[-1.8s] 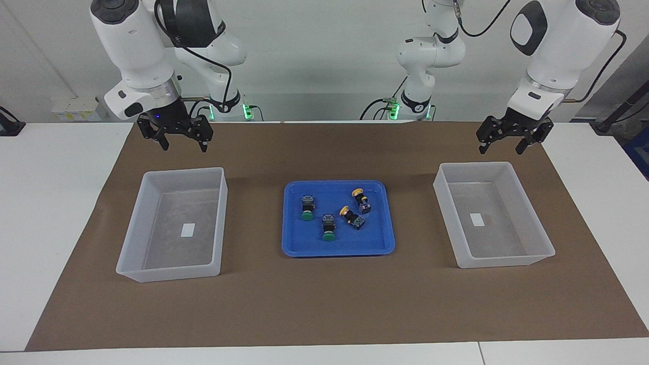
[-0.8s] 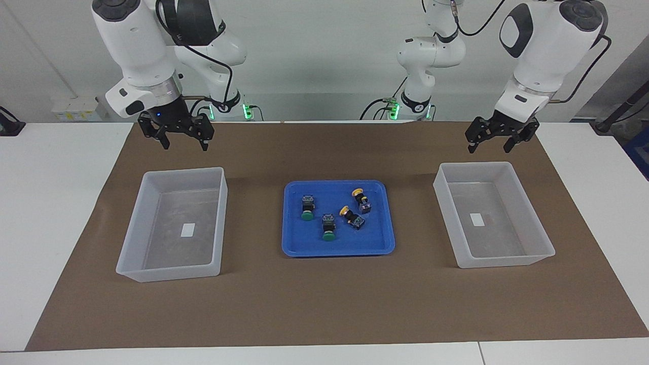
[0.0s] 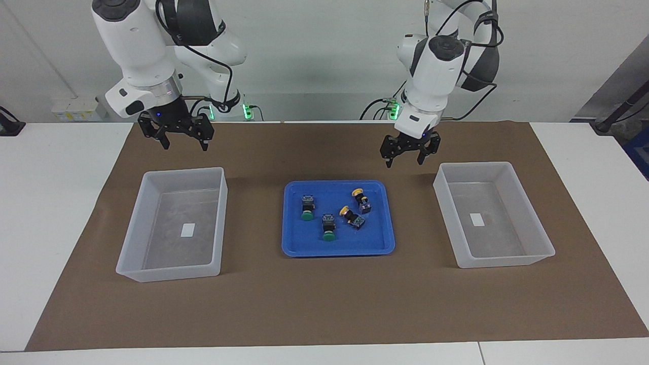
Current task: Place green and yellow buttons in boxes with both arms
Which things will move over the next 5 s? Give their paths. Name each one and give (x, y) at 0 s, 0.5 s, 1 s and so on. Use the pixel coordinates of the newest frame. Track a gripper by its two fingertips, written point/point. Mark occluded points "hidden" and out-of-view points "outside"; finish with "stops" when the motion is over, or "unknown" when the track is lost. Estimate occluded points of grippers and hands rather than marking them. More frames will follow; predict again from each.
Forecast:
green button: (307, 208) (307, 208) (307, 208) (307, 208) (307, 208) (307, 208) (307, 208) (307, 208) (298, 207) (262, 209) (205, 222)
yellow button: (361, 200) (361, 200) (361, 200) (361, 200) (361, 200) (361, 200) (362, 202) (389, 201) (441, 202) (479, 206) (481, 210)
robot's left gripper: (390, 166)/(419, 163) (370, 185)/(396, 181) (369, 187)/(394, 183) (358, 191)/(383, 188) (352, 201)/(376, 197) (350, 206)/(367, 203) (355, 206)/(363, 205) (374, 206)/(382, 203) (436, 203)/(446, 201) (471, 206)/(481, 205) (473, 210)/(483, 209)
robot's right gripper: (168, 147)/(204, 148) (168, 147)/(204, 148) (169, 147)/(204, 149) (199, 162)/(234, 164) (263, 188)/(294, 189) (288, 203)/(316, 205) (293, 202)/(320, 203) (294, 203)/(317, 204) (301, 204)/(312, 204) (259, 203)/(272, 204) (193, 215)/(208, 214)

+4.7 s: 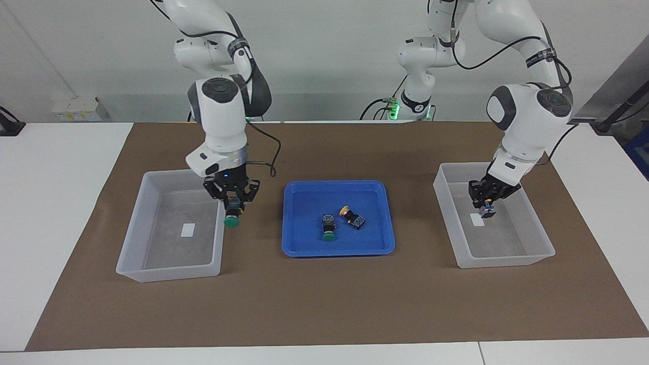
green button: (232, 214) (184, 229) (175, 249) (173, 255) stops
yellow button: (486, 207) (477, 213) (476, 214) stops
robot's left gripper: (477, 206)/(487, 206) (469, 213)/(478, 213) (467, 215)/(477, 215) (464, 214)/(482, 214) (465, 210)/(483, 209) (408, 208)/(424, 202) (379, 209)/(392, 202) (368, 215)/(379, 208) (358, 224)/(367, 215) (351, 226)/(361, 218) (350, 228)/(358, 221)
robot's right gripper: (225, 208)/(239, 209) (179, 224)/(194, 222) (170, 244)/(184, 243) (171, 253)/(184, 253) (165, 255)/(183, 254) (160, 235)/(194, 234) (225, 218)/(257, 217) (275, 218)/(305, 214) (302, 221)/(331, 218) (305, 227)/(334, 225) (303, 231)/(332, 229)

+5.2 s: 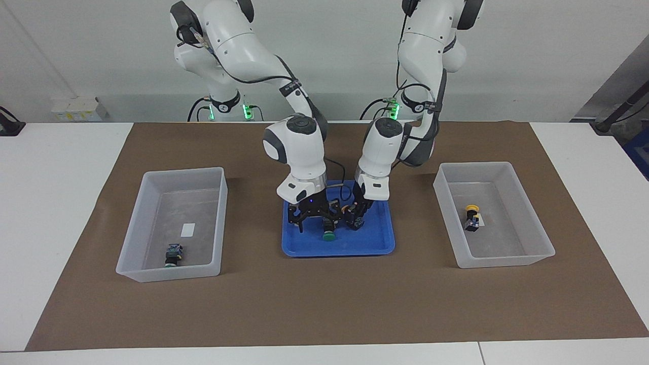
green button: (329, 227) (329, 227) (329, 227) (329, 227) (321, 226) (279, 221) (218, 224) (182, 230) (170, 236) (170, 244) (175, 250)
yellow button: (352, 217) (355, 216) (388, 214) (436, 211) (481, 210) (503, 213) (503, 218) (494, 225) stops
robot's left gripper: (350, 228)/(358, 221) (353, 226)/(361, 220) (383, 225)/(392, 219) (437, 219)/(448, 214) (480, 216)/(492, 213) (497, 219)/(510, 218) (499, 221)/(512, 220) (499, 221)/(515, 219) (503, 215)/(520, 213) (498, 190)/(517, 190) (493, 162)/(517, 163)
robot's right gripper: (302, 231)/(331, 229) (300, 233)/(329, 231) (304, 233)/(333, 231) (317, 226)/(344, 223) (318, 224)/(330, 223) (274, 214)/(287, 216) (211, 217)/(225, 220) (177, 223)/(192, 224) (165, 229)/(181, 229) (164, 237)/(178, 237) (173, 244)/(187, 243)

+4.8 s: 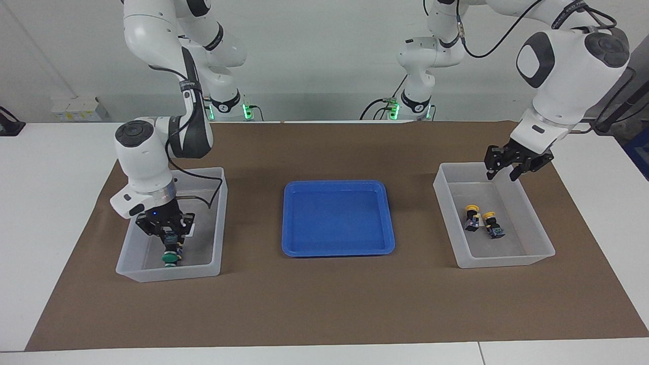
green button: (170, 248) (182, 252) (189, 254) stops
robot's left gripper: (491, 177)/(513, 178) (488, 153)/(522, 154) stops
robot's right gripper: (166, 242)/(180, 241) (183, 250)/(196, 249) (177, 253)/(200, 251) (163, 239)/(196, 239) (174, 199)/(208, 199) (195, 183)/(229, 184) (188, 171)/(223, 173) (186, 168)/(221, 170) (182, 165)/(218, 167) (178, 162)/(214, 164) (172, 155)/(210, 155)

